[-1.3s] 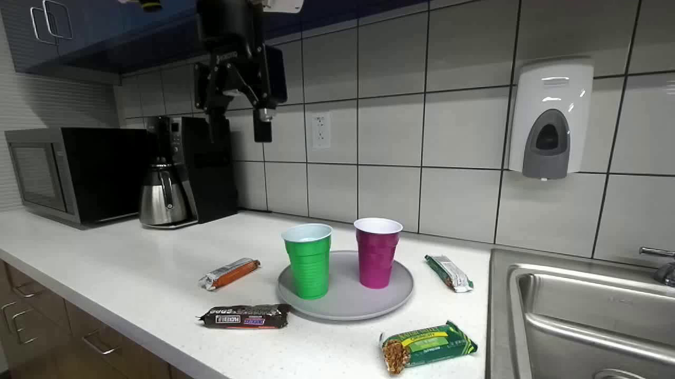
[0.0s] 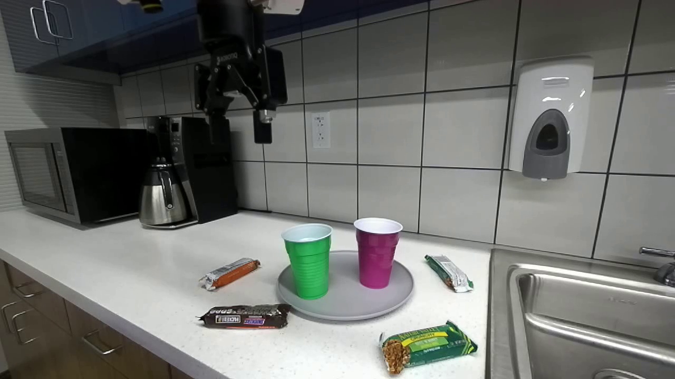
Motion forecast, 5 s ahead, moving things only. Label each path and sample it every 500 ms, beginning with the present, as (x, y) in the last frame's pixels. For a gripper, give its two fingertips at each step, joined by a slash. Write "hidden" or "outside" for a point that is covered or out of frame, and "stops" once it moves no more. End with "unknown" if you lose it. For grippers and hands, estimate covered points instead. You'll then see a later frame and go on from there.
green plastic cup: (309, 260) (309, 260) (309, 260) (309, 260) (309, 260) (309, 260) (309, 260) (309, 260) (307, 258) (309, 255) (309, 246)
gripper: (266, 142)/(222, 142) (264, 153)/(220, 152) (259, 182)/(216, 180) (269, 212)/(228, 208) (291, 221)/(251, 217) (305, 231)/(267, 226) (308, 232)/(270, 228) (303, 238)/(272, 234) (292, 241)/(283, 240) (293, 239)/(291, 239) (294, 227)/(292, 227)

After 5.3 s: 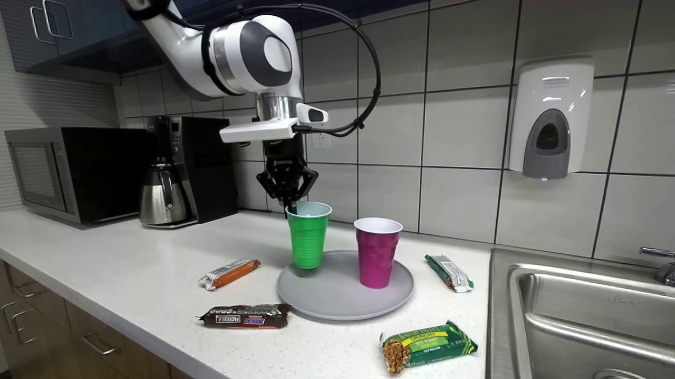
gripper: (293, 218)/(290, 218) (294, 212)/(293, 212) (299, 214)/(297, 214) (294, 211)/(293, 212) (293, 219)/(290, 219) (298, 212)/(277, 215) (301, 192)/(266, 196) (301, 191)/(265, 194) (301, 192)/(265, 196) (314, 192)/(278, 195) (335, 191)/(297, 193)

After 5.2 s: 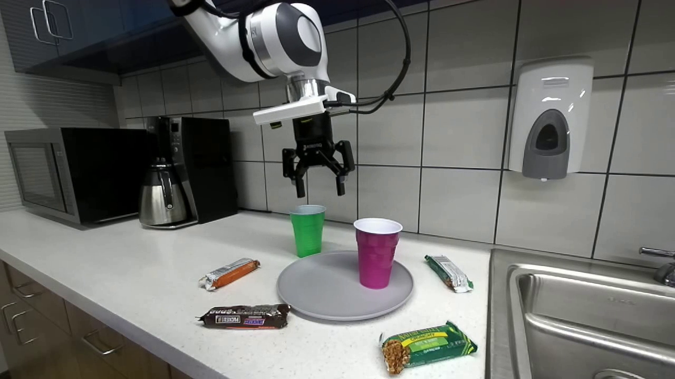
purple plastic cup: (377, 252) (377, 252) (377, 252) (377, 252) (377, 252) (377, 252) (377, 252) (378, 243) (379, 229) (381, 215) (378, 219)
gripper: (341, 195)/(303, 198) (355, 213)/(316, 214) (372, 217)/(332, 218) (375, 229)/(335, 228) (374, 244)/(337, 243) (366, 247)/(352, 246) (361, 247)/(360, 247) (364, 239)/(363, 239) (369, 218)/(369, 218) (367, 209)/(366, 209) (364, 217)/(363, 217)

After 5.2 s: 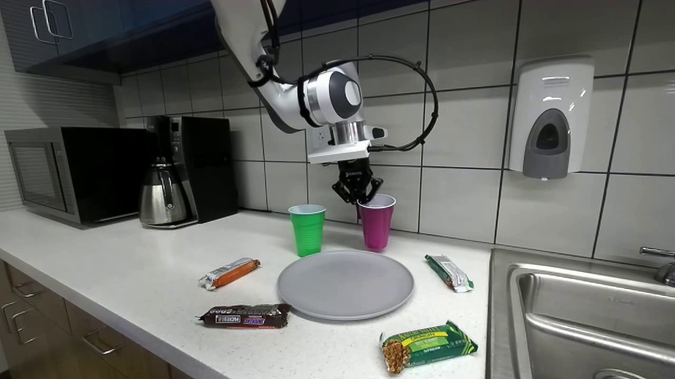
gripper: (363, 219)/(363, 219) (364, 222)/(364, 222) (364, 224)/(364, 224) (373, 222)/(356, 223) (381, 212)/(350, 214) (383, 201)/(351, 203) (387, 195)/(354, 198) (399, 200)/(364, 202) (418, 212)/(381, 214) (431, 220)/(391, 221) (431, 221)/(392, 222)

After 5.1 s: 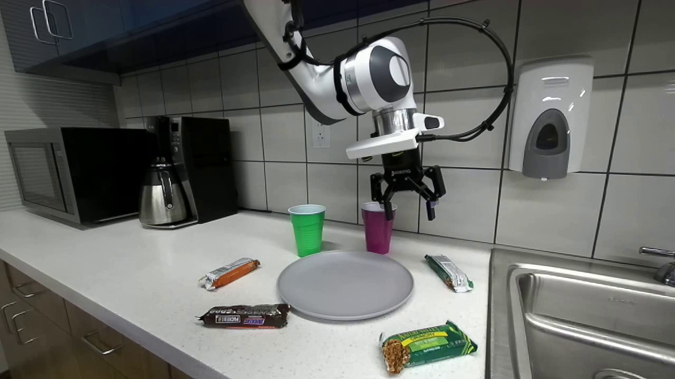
gripper: (431, 221)/(392, 222) (431, 221)/(392, 222) (433, 228)/(393, 229) (445, 236)/(403, 236) (462, 242)/(419, 242) (463, 253)/(420, 254) (468, 258)/(425, 260) (475, 262)/(432, 265) (473, 272)/(430, 274) stops

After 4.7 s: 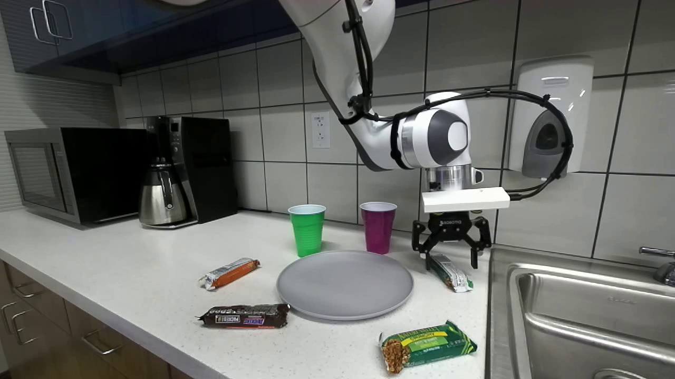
silver and green snack bar: (449, 273) (454, 274) (456, 270) (457, 257) (436, 255) (410, 257) (386, 259) (383, 262) (380, 265) (379, 267) (379, 270)
gripper: (473, 270)/(430, 272) (462, 274)/(441, 275) (462, 271)/(445, 272) (464, 256)/(448, 257) (448, 247)/(431, 248) (416, 247)/(400, 249) (392, 257)/(377, 259) (390, 259)/(375, 262) (385, 261)/(370, 263) (384, 266)/(368, 268) (394, 262)/(365, 266)

